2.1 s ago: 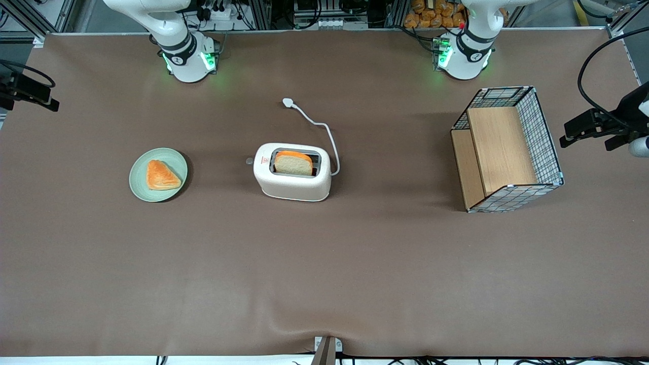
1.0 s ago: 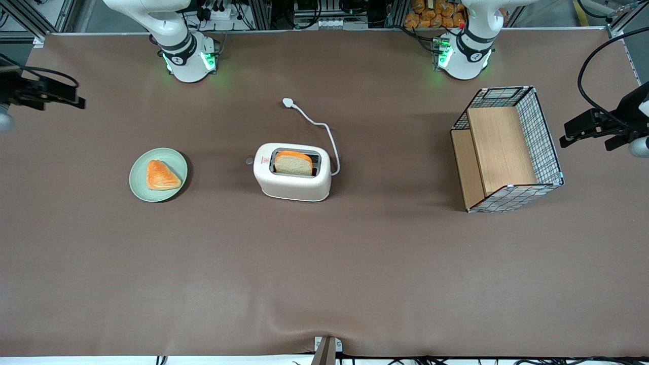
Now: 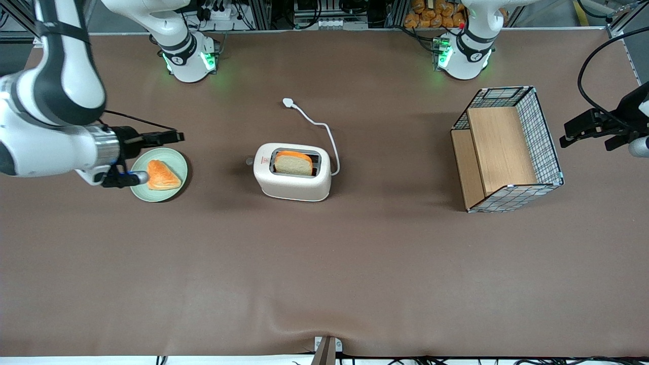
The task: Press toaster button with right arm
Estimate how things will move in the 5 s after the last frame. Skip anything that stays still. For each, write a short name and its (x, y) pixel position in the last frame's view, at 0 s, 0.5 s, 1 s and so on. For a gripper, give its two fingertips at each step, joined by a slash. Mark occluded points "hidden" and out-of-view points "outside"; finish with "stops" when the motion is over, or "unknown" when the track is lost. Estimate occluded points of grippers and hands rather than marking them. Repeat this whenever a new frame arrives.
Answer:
gripper: (158, 140)/(183, 136) (193, 146)/(216, 142) (227, 150)/(237, 148) (241, 157)/(241, 157) (245, 161)/(245, 161) (249, 163)/(249, 163) (250, 165)/(250, 165) (252, 168)/(252, 168) stops

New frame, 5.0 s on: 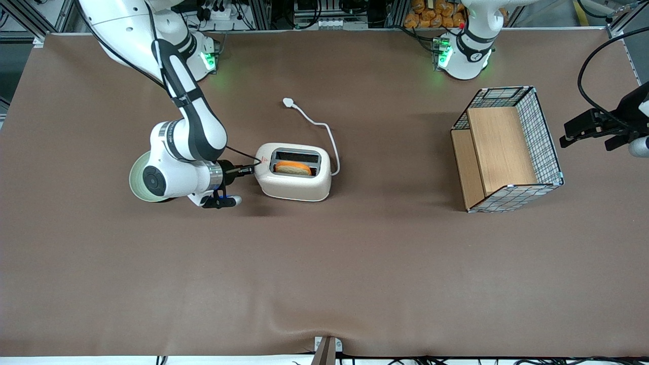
gripper: (253, 169)/(253, 169) (253, 169)/(253, 169) (253, 169)/(253, 169) (253, 168)/(254, 167) (244, 167)/(245, 167) (219, 179)/(219, 178) (153, 188)/(174, 186) (72, 175)/(106, 172) (50, 153)/(85, 151) (53, 152)/(89, 149) (39, 138)/(76, 136)

